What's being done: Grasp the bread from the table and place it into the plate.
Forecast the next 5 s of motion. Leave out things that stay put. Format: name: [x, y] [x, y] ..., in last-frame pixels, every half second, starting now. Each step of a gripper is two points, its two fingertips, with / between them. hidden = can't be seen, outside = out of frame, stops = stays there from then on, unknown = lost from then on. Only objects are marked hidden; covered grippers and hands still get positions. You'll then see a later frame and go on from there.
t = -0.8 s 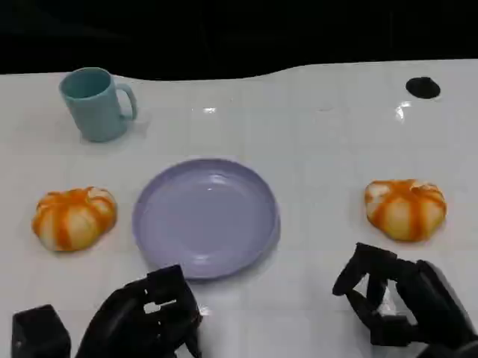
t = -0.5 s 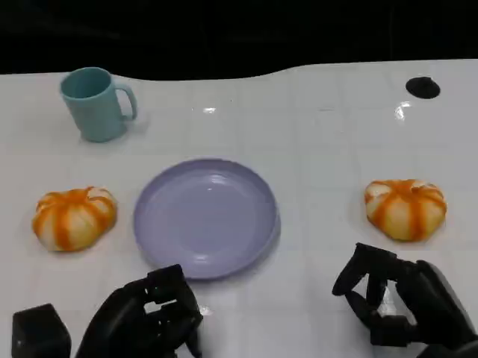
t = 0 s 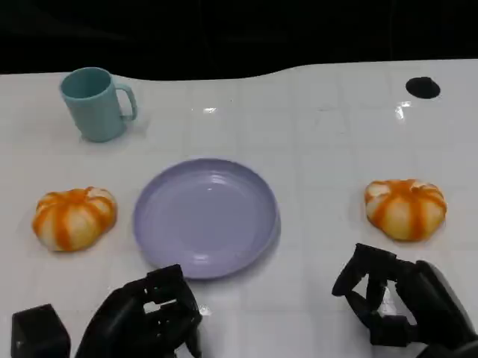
orange striped bread roll: [406, 210] [406, 210] [406, 210] [406, 210] [406, 210] [406, 210] [406, 210] [403, 211] [392, 208] [368, 197] [316, 190]
right gripper: [346, 292]/[334, 293] [342, 294]/[326, 290] [343, 273]/[325, 242] [365, 260]/[348, 200] [384, 252]/[367, 175] [389, 247]/[370, 174] [394, 242]/[374, 174] [391, 238]/[374, 192] [379, 234]/[365, 201] [353, 227]/[343, 195] [304, 222]/[295, 190]

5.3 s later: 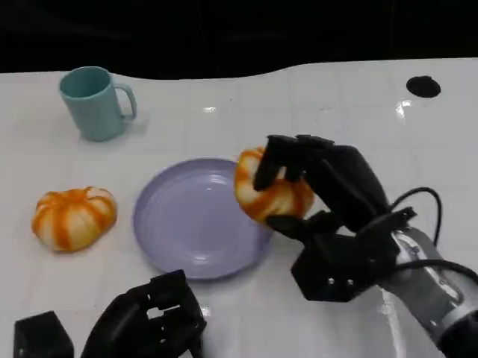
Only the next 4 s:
orange striped bread roll: [274, 187] [228, 198] [215, 218] [202, 238] stops
right gripper: [266, 219]/[256, 188] [220, 227]/[208, 197] [213, 229]/[193, 181] [206, 231]/[178, 166] [243, 237]/[218, 169] [288, 234]/[264, 194] [334, 237]/[315, 235] [358, 259]/[344, 269] [360, 279]/[347, 287]

